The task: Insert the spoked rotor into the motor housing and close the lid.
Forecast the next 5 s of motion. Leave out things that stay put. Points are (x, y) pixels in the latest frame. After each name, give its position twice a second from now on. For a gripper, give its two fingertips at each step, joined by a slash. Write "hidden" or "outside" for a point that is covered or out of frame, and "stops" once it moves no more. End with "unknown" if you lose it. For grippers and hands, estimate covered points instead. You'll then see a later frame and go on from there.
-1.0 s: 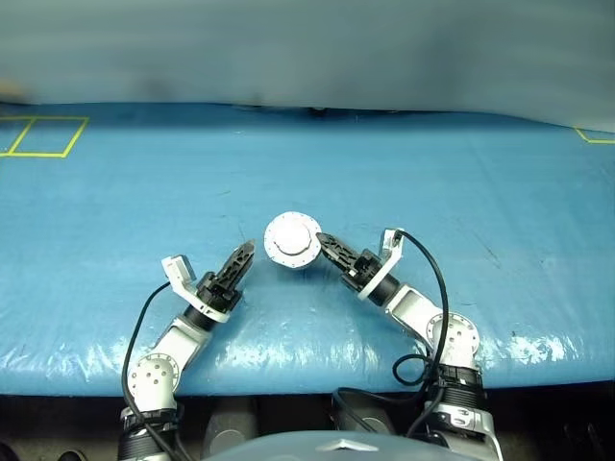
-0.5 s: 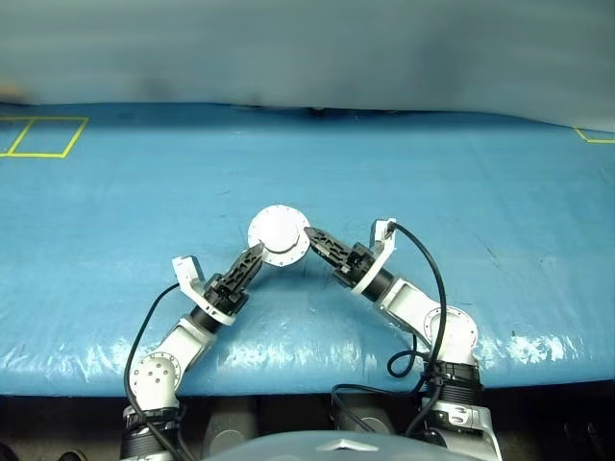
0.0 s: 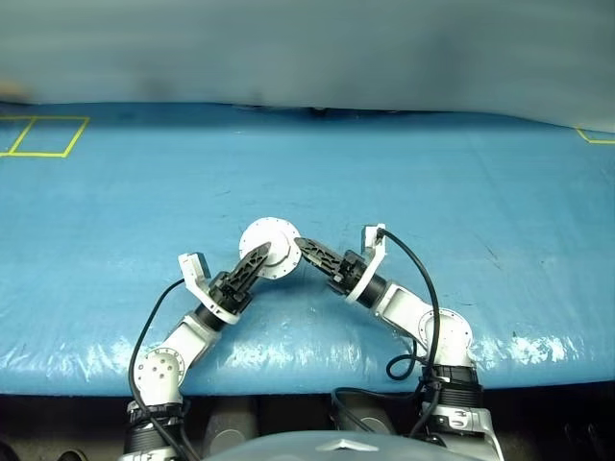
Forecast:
round gray motor housing: (271, 249) (266, 250) (266, 254) (210, 233) (210, 220) (210, 213) (206, 214) (203, 216) stops
left gripper: (270, 242)/(265, 259) (272, 245)/(266, 258) (272, 248)/(267, 261) (214, 224)/(215, 237) (213, 208)/(213, 222) (211, 194)/(215, 213) (211, 195)/(229, 211) (211, 196)/(243, 209) (241, 219)/(272, 238) (271, 243)/(296, 269) (272, 247)/(296, 272)
right gripper: (294, 238)/(298, 252) (291, 238)/(295, 252) (290, 231)/(295, 245) (305, 223)/(309, 237) (302, 226)/(308, 240) (302, 227)/(309, 239) (313, 224)/(326, 227) (324, 221)/(344, 215) (335, 236)/(357, 222) (340, 249)/(361, 231) (337, 243)/(358, 226)

